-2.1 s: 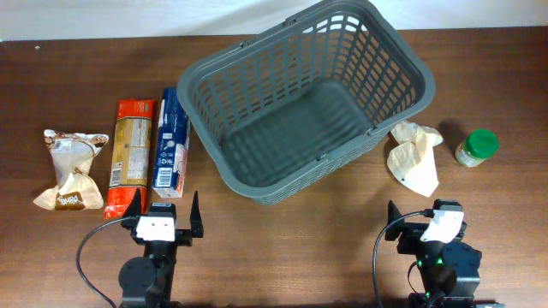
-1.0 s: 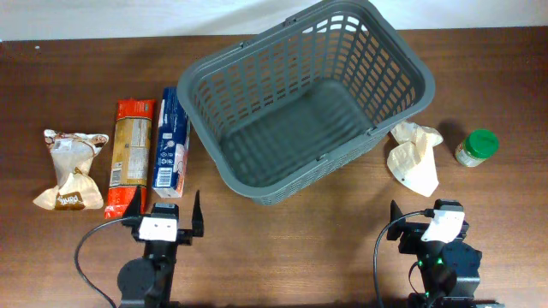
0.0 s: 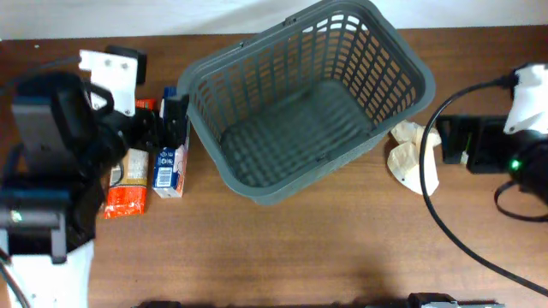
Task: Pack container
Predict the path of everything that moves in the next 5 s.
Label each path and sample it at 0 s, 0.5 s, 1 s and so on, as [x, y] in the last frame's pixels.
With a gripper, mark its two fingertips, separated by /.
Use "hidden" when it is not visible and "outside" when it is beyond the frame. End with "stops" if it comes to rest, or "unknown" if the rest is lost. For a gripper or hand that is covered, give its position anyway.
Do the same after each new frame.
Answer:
grey plastic basket: [306, 103] [306, 103] [306, 103] [306, 103] [306, 103] [307, 92] [309, 81] [309, 79] [309, 79] [304, 78] [295, 78]
robot's left gripper: [126, 91]/[184, 101] [168, 82]/[168, 82] [263, 169]/[263, 169] [302, 219]/[302, 219] [298, 214]/[298, 214] [280, 186]/[280, 186] [257, 169]/[257, 169] [241, 148]/[241, 148] [144, 122]/[146, 122] [138, 130]/[138, 130] [63, 128]/[86, 123]
robot's right gripper: [440, 121]/[503, 120] [466, 76]/[476, 76] [428, 63]/[428, 63] [406, 69]/[406, 69] [387, 84]/[387, 84] [391, 99]/[391, 99] [378, 111]/[378, 111] [425, 59]/[425, 59] [445, 56]/[445, 56] [412, 60]/[412, 60] [437, 72]/[437, 72]

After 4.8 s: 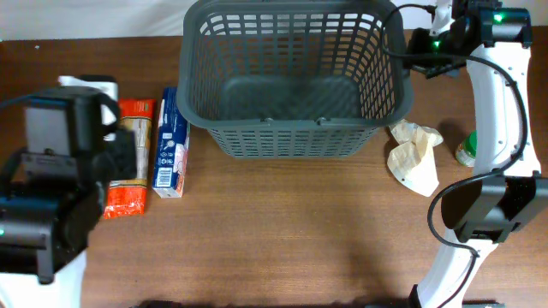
blue tissue pack: [172, 142] [172, 142] [172, 142] [172, 142] [166, 132] [140, 77] [184, 19] [286, 36] [281, 78] [280, 84] [280, 89]
robot's left gripper: [106, 136]/[114, 136] [90, 122]/[114, 118] [134, 138]/[171, 143] [153, 136]/[188, 142] [171, 151]/[177, 152] [142, 73]/[145, 74] [214, 7]/[217, 12] [274, 37]/[275, 42] [273, 80]/[274, 85] [230, 16]/[266, 55] [94, 103]/[145, 96]
robot's right gripper: [408, 63]/[408, 63] [543, 82]/outside outside stops

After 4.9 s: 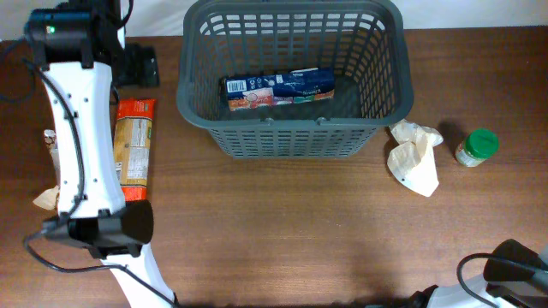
orange spaghetti packet: [130, 158] [131, 158] [132, 157] [126, 138] hidden [287, 62] [288, 87] [286, 106] stops
robot's left gripper: [95, 83]/[149, 77] [107, 162]/[147, 154] [126, 172]/[146, 169] [129, 163]/[131, 163] [122, 33]/[125, 34] [248, 34]/[248, 37] [267, 105]/[267, 106] [253, 68]/[274, 103] [76, 54]/[131, 56] [63, 165]/[106, 153] [36, 186]/[76, 169]

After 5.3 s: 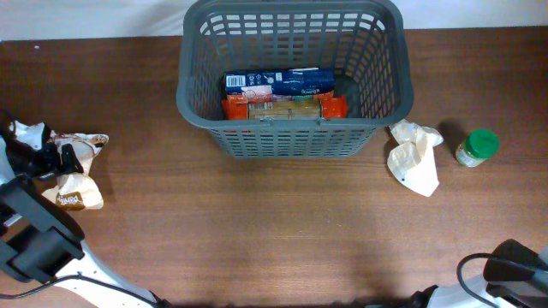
beige and brown printed bag: [72, 171] [73, 171] [73, 170] [68, 160] [73, 103] [172, 19] [318, 68] [332, 111] stops
robot's left gripper: [44, 186]/[83, 171] [50, 172]/[90, 164] [69, 190]/[97, 183] [81, 190]/[81, 190] [61, 116]/[61, 116] outside [317, 80]/[317, 80] [326, 64]/[339, 106] [153, 12]/[204, 30] [98, 84]/[144, 82] [104, 92]/[148, 90]
robot's right gripper: outside outside outside outside outside outside outside outside outside outside [493, 99]/[526, 127]

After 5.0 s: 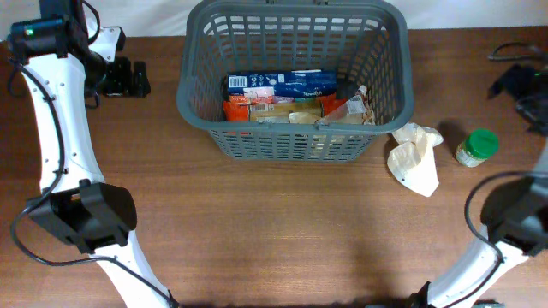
jar with green lid: [476, 148] [476, 148] [475, 148] [475, 146] [483, 133] hidden [320, 82] [308, 101] [288, 109] [281, 128] [281, 128]
robot's right gripper: [493, 99]/[526, 127] [474, 123]/[510, 146] [452, 145]/[485, 167] [457, 148]/[479, 163] [477, 112]/[499, 128] [374, 22]/[406, 19] [305, 82]/[330, 78] [296, 104]/[320, 100] [393, 0]/outside [529, 52]/outside [410, 131]/[444, 146]

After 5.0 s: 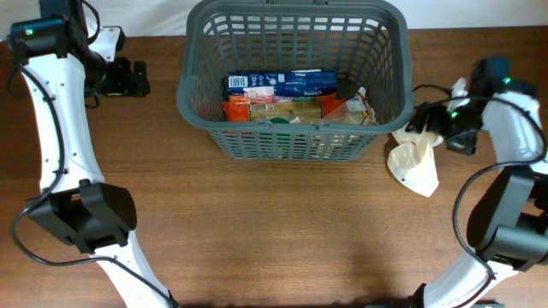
crumpled cream bag: [414, 157] [415, 159] [444, 133] [440, 56] [322, 53] [250, 86] [248, 95] [250, 100] stops
robot's right gripper: [410, 131]/[444, 146] [399, 148]/[429, 161] [421, 157]/[421, 158] [511, 11]/[511, 12] [276, 46]/[276, 46] [244, 95]/[261, 86] [268, 69]/[308, 51] outside outside outside [546, 254]/outside

